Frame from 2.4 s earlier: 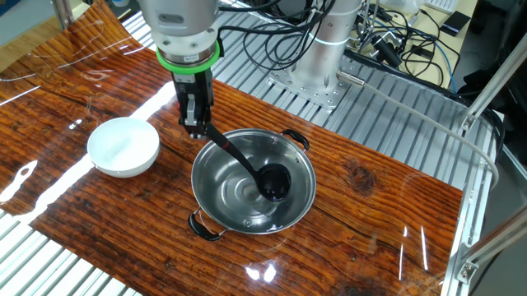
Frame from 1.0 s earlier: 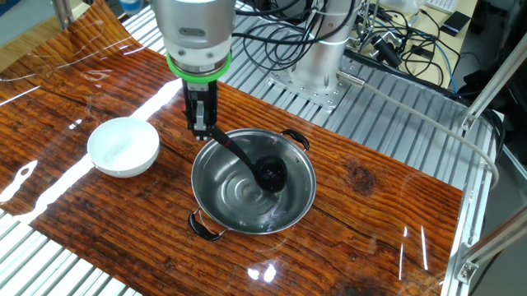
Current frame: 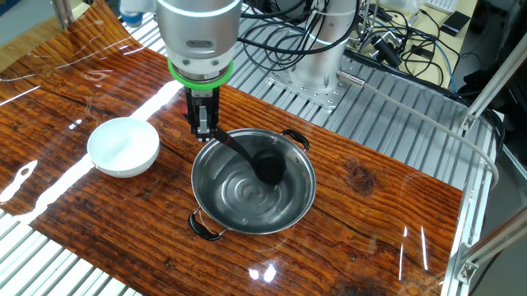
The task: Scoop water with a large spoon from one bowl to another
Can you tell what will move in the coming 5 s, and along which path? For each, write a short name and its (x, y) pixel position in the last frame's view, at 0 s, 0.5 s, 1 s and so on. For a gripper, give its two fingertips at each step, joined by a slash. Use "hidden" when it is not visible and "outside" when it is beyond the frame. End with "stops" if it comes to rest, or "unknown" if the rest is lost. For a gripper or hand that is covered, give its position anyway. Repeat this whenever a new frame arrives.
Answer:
black ladle: (244, 152) (245, 153) (242, 151) (240, 150) (240, 149) (243, 152) (245, 160) (246, 163) (245, 160) (245, 156) (245, 155)
robot gripper: (204, 140)/(207, 131) (197, 136)/(201, 127) (194, 134)/(198, 125) (194, 134)/(198, 125) (194, 133)/(198, 124) (196, 136)/(200, 127) (198, 144)/(202, 135) (199, 149)/(203, 140) (199, 147)/(204, 138) (200, 144)/(204, 135) (198, 142)/(203, 133)

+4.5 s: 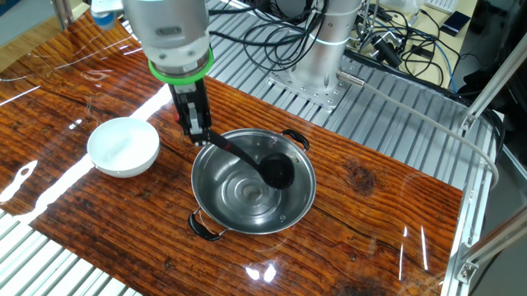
black ladle: (245, 156) (245, 155) (245, 155) (244, 155) (244, 155) (244, 156) (244, 156) (243, 155) (242, 154) (243, 152) (240, 146)

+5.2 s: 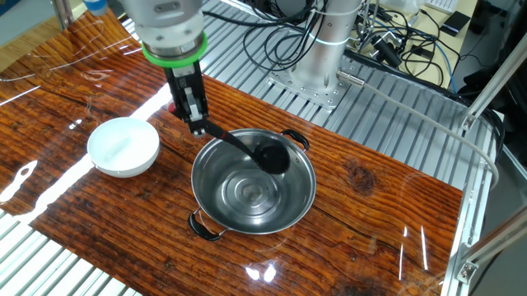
black ladle: (239, 144) (229, 137) (217, 127) (202, 119) (181, 113) (165, 108) (146, 103) (135, 99) (128, 97) (123, 96) (118, 96)
robot gripper: (199, 133)/(203, 124) (188, 126)/(193, 117) (175, 118)/(180, 109) (159, 110)/(165, 101) (135, 103)/(141, 94) (116, 99)/(123, 89) (96, 94)/(103, 84) (85, 89)/(92, 79) (78, 87)/(85, 77) (73, 86)/(80, 76) (67, 85)/(75, 75)

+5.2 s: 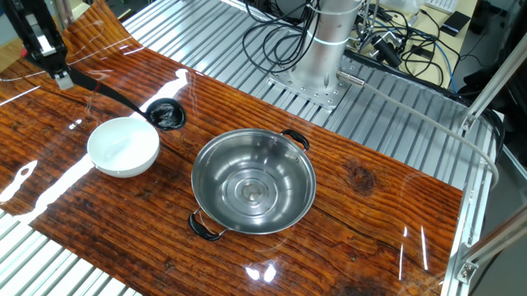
black ladle: (116, 95) (108, 94) (100, 93) (95, 93) stops
robot gripper: (65, 85)/(72, 75) (56, 83)/(64, 73) (47, 82)/(55, 72) (42, 81)/(50, 71) stops

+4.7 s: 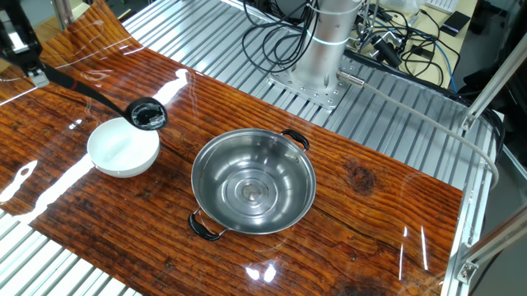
black ladle: (94, 94) (94, 94) (91, 93) (85, 90) (80, 94) (73, 99) (67, 102) (62, 106) stops
robot gripper: (40, 82)/(49, 72) (43, 81)/(51, 72) (39, 81)/(48, 71) (30, 77)/(38, 67) (27, 79)/(35, 69) (24, 81)/(32, 72) (19, 84)/(28, 75) (15, 88)/(24, 79) (15, 90)/(24, 81) (19, 91)/(29, 82) (23, 91)/(34, 84)

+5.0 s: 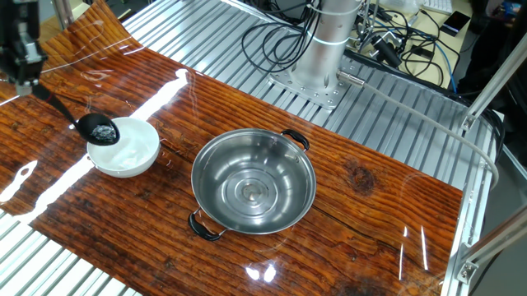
black ladle: (64, 107) (68, 108) (71, 108) (75, 107) (78, 105) (80, 103) (79, 102) (78, 100) (79, 100) (82, 101) (86, 102)
robot gripper: (23, 91)/(34, 84) (31, 95)/(42, 88) (36, 97)/(47, 91) (41, 98)/(53, 93) (45, 100)/(57, 96) (49, 103)/(62, 99) (49, 107)/(62, 103) (51, 108)/(64, 105) (53, 110)/(67, 109) (57, 113)/(70, 113) (62, 115)/(74, 116)

